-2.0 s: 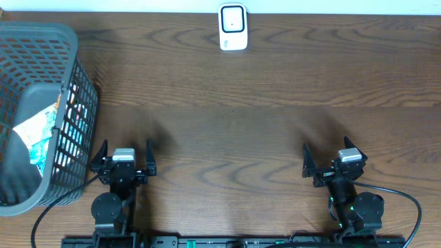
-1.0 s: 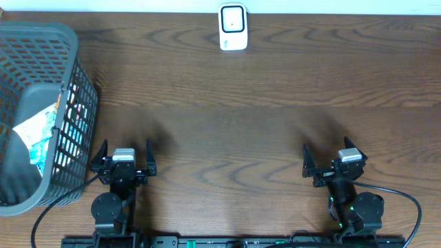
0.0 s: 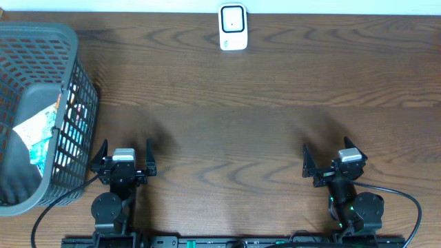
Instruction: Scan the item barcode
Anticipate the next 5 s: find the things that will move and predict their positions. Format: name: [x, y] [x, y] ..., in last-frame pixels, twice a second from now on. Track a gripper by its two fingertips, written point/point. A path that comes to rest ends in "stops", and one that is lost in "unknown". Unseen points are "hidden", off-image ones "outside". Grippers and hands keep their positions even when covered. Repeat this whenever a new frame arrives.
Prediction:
robot's left gripper: [108, 141]/[146, 141] [108, 141]/[146, 141] [103, 135]/[142, 134] [96, 95]/[140, 97] [90, 59]/[135, 62] [82, 50]/[128, 49] outside/[10, 71] [3, 143]/[21, 115] [26, 156]/[37, 133] [36, 164]/[45, 141] [44, 167]/[51, 149]

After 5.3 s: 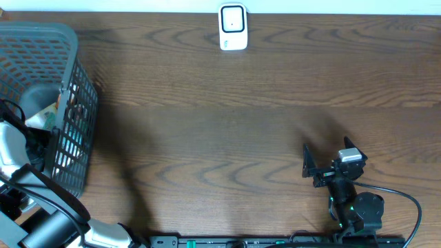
teal tissue pack: hidden hidden [6, 74] hidden hidden [210, 106] stops
robot's left gripper: [45, 165]/[51, 151] [7, 132]/[14, 115] [69, 75]/[85, 65] [170, 82]/[185, 81] [202, 99]/[218, 99] [197, 101]/[223, 99] [172, 62]/[204, 58] [166, 64]/[199, 56] [165, 70]/[198, 62] [156, 70]/[190, 64] [96, 46]/[133, 32]

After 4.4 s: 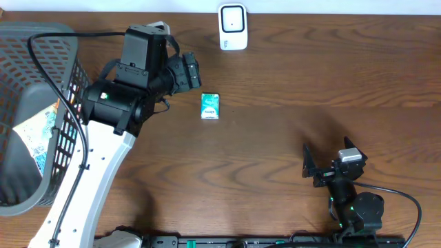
orange tissue pack: [66, 99] [66, 99] [66, 99] [66, 99] [66, 99] [66, 98] [66, 97] hidden [44, 56] [104, 56] [189, 87]
robot's left gripper: [161, 71]/[195, 65] [118, 56]/[152, 44] outside/[22, 51] outside/[24, 71] [40, 91]/[64, 82] [51, 93]/[72, 86] [63, 96]/[77, 92] [68, 93]/[70, 92] [9, 45]/[12, 44] [116, 60]/[119, 59] [193, 87]/[196, 87]

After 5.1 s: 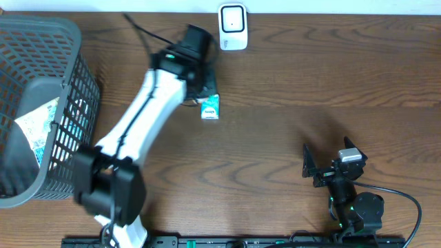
orange tissue pack: [202, 93] [215, 102] [229, 111] [232, 112] stops
mint green pouch: [62, 121] [62, 121] [62, 121] [62, 121] [62, 121] [62, 121] [62, 121] [62, 121] [62, 121] [62, 121] [55, 113]
robot's left gripper: [202, 91]/[205, 91] [215, 100]/[217, 100] [216, 100]/[233, 100] [227, 102]/[229, 102] [230, 112]/[231, 112] [220, 96]/[225, 97] [53, 60]/[72, 50] [24, 115]/[41, 94] [33, 122]/[55, 95] [53, 134]/[72, 113] [58, 128]/[67, 117]

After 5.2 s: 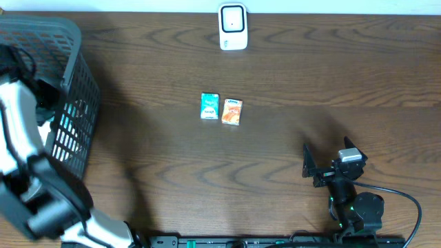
mint green pouch: [52, 110] [38, 95] [142, 74] [217, 99] [250, 111] [255, 115] [260, 118] stops
robot's left gripper: [44, 117]/[53, 106] [6, 91]/[18, 76] [131, 64]/[146, 59] [222, 93]/[235, 95] [247, 109]/[266, 112] [226, 88]/[257, 92] [78, 48]/[119, 30] outside/[22, 97] [18, 161]/[38, 130] [35, 171]/[54, 142] [50, 156]/[56, 145]

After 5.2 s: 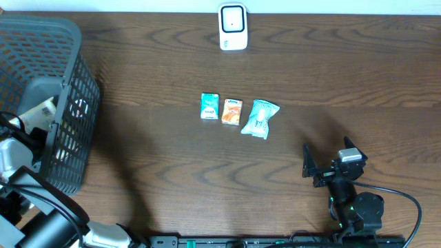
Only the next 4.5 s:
cream and blue snack bag: [45, 131] [22, 114] [13, 80] [70, 83] [141, 97] [172, 116] [173, 121] stops
robot's left gripper: [51, 150]/[52, 148] [18, 138]/[19, 135] outside [96, 81]/[99, 79] [153, 108]/[155, 107] [154, 123]/[178, 113] [112, 63]/[142, 50] outside/[16, 61] [22, 112]/[42, 82] [49, 126]/[66, 99]

